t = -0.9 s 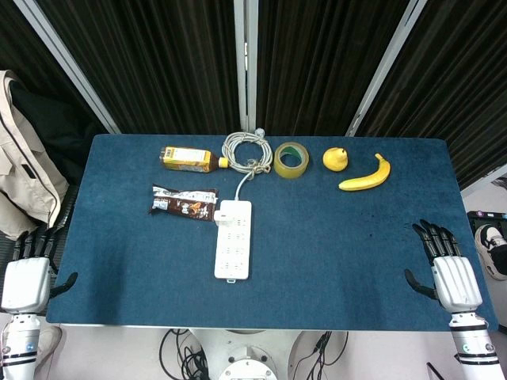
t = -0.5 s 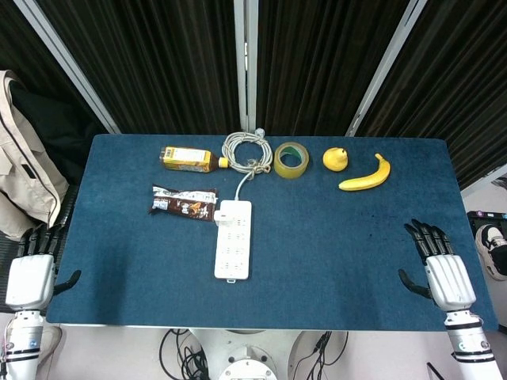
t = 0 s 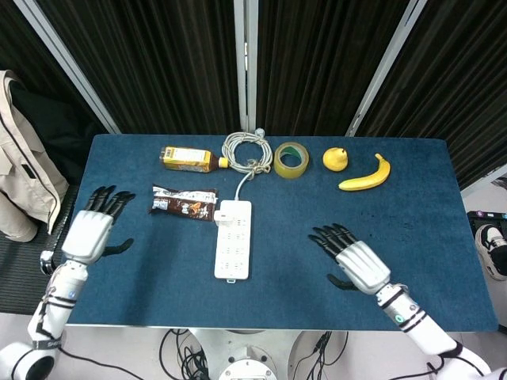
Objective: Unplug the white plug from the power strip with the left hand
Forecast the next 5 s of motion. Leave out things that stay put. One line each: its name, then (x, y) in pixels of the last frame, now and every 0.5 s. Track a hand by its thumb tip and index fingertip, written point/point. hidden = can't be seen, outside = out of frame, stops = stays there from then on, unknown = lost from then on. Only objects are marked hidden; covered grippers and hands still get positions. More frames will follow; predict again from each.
white plug: (224, 217) (224, 217) (224, 217) (224, 217) (224, 217) (225, 218) (226, 217) (227, 216) (228, 214) (229, 209) (214, 200)
left robot hand: (132, 241)/(135, 195) (197, 225)/(215, 186) (215, 228)/(227, 194) (221, 229)/(234, 201) (223, 228)/(234, 207) (225, 227)/(235, 211) (227, 227)/(235, 210) (228, 225)/(235, 209) (228, 223)/(234, 207) (230, 219)/(234, 203) (215, 211)/(219, 192)
right robot hand: (328, 275)/(308, 236) (269, 289)/(238, 260) (261, 287)/(230, 260) (259, 287)/(229, 261) (258, 288)/(230, 261) (258, 288)/(230, 261) (257, 288)/(230, 261) (257, 287)/(230, 260) (257, 287)/(230, 259) (257, 287)/(231, 259) (260, 279)/(234, 250)

